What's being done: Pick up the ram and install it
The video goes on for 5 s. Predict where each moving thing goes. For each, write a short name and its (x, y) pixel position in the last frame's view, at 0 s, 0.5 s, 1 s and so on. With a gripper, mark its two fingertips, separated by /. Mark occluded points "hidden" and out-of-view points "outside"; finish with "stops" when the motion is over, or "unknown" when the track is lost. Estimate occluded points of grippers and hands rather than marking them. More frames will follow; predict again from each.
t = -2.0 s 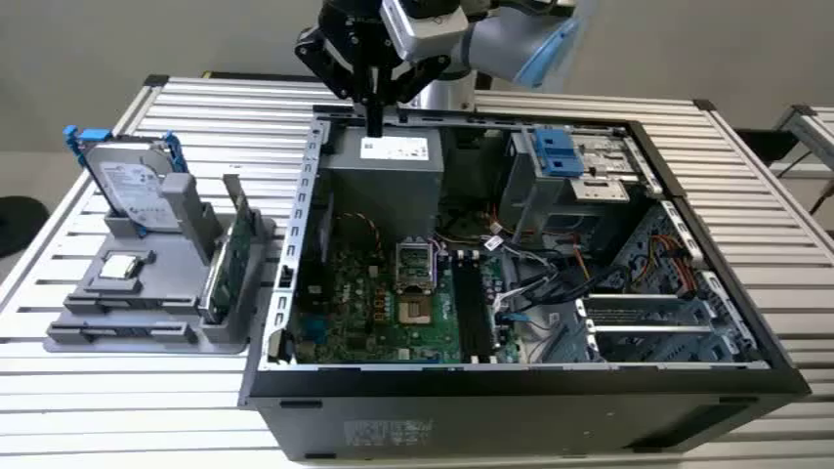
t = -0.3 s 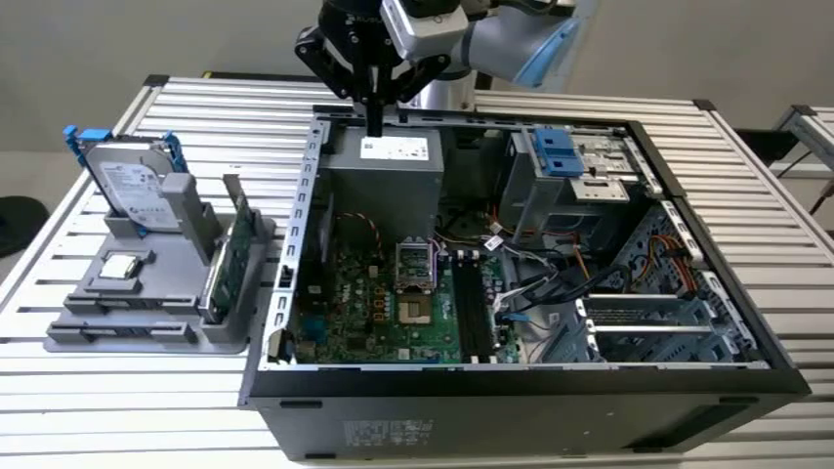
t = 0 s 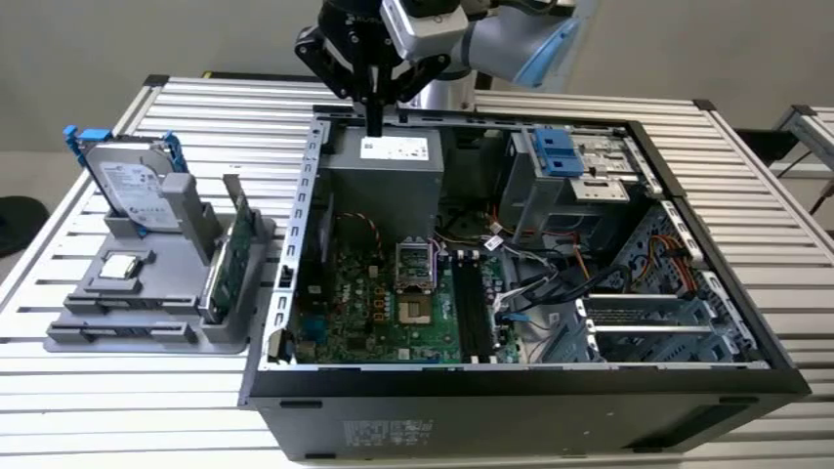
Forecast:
gripper: (376, 131)/(376, 131) (371, 131)/(371, 131) (367, 130)/(367, 130) (363, 130)/(363, 130) (360, 130)/(360, 130) (358, 130)/(358, 130) (355, 130)/(355, 130) (353, 130)/(353, 130) (352, 130)/(352, 130) stops

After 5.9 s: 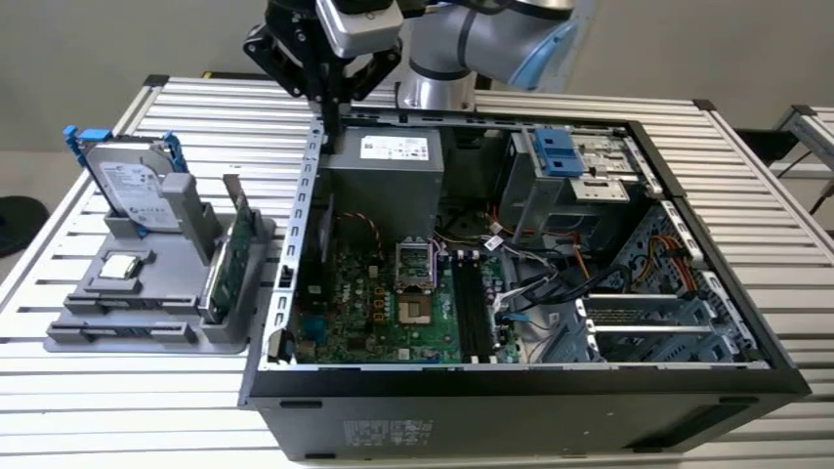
gripper: (334, 130)/(334, 130) (326, 130)/(326, 130) (319, 129)/(319, 129) (312, 129)/(312, 129) (306, 129)/(306, 129) (299, 129)/(299, 129) (293, 129)/(293, 129) (287, 129)/(287, 129) (283, 128)/(283, 128) (277, 128)/(277, 128) (272, 128)/(272, 128)

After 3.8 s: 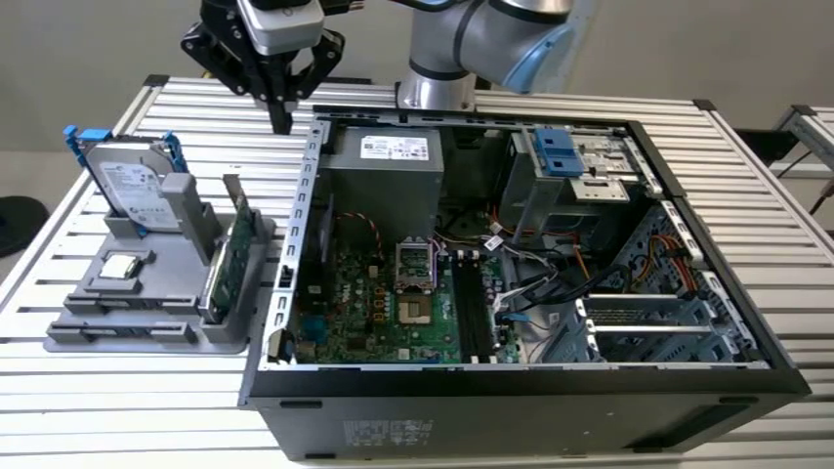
gripper: (284, 129)/(284, 129) (279, 128)/(279, 128) (274, 128)/(274, 128) (269, 128)/(269, 128) (263, 128)/(263, 128) (256, 128)/(256, 128) (249, 128)/(249, 128) (242, 127)/(242, 127) (234, 127)/(234, 127) (225, 127)/(225, 127) (215, 127)/(215, 127)

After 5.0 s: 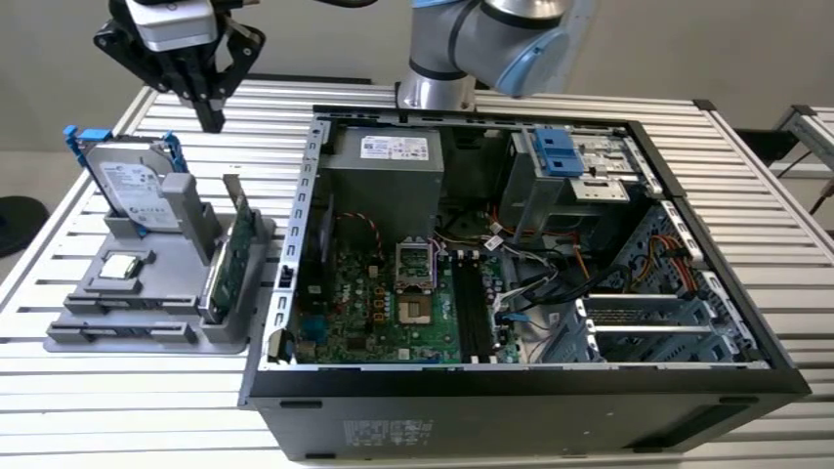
gripper: (215, 127)/(215, 127) (204, 126)/(204, 126) (191, 126)/(191, 126) (176, 126)/(176, 126) (158, 125)/(158, 125) (143, 125)/(143, 125) (129, 125)/(129, 125) (113, 124)/(113, 124) (99, 124)/(99, 124) (89, 124)/(89, 124) (87, 124)/(87, 124)

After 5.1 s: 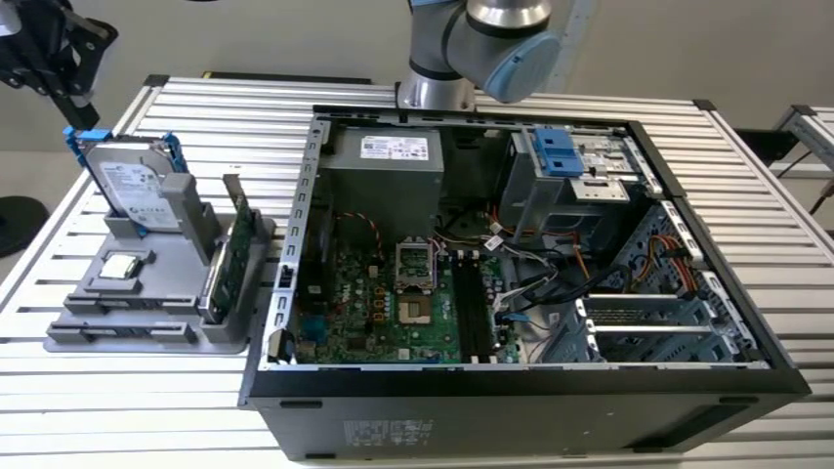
gripper: (86, 124)/(86, 124) (81, 125)/(81, 125) (76, 128)/(76, 128) (73, 131)/(73, 131) (71, 134)/(71, 134) (68, 137)/(68, 137) (66, 140)/(66, 140) (64, 143)/(64, 143) (62, 146)/(62, 146) stops

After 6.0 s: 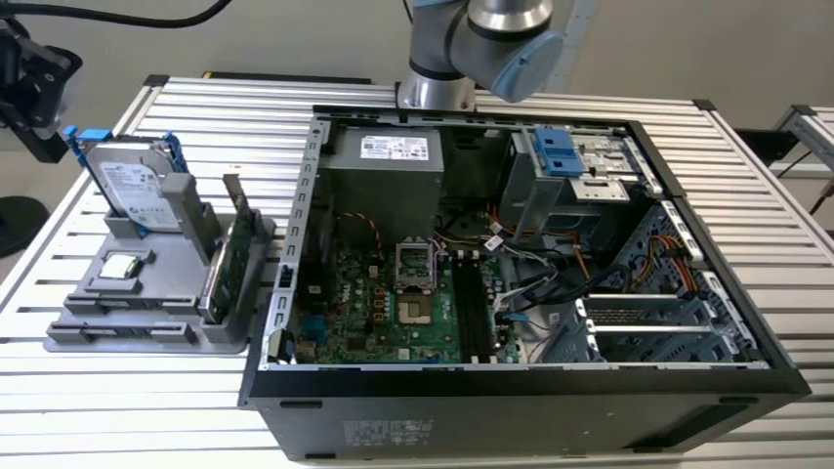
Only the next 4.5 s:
gripper: (54, 156)/(54, 156) (51, 160)/(51, 160) (48, 164)/(48, 164) (45, 168)/(45, 168) (44, 170)/(44, 170) (43, 171)/(43, 171) (42, 172)/(42, 172) (40, 175)/(40, 175) (36, 179)/(36, 179) (33, 183)/(33, 183)

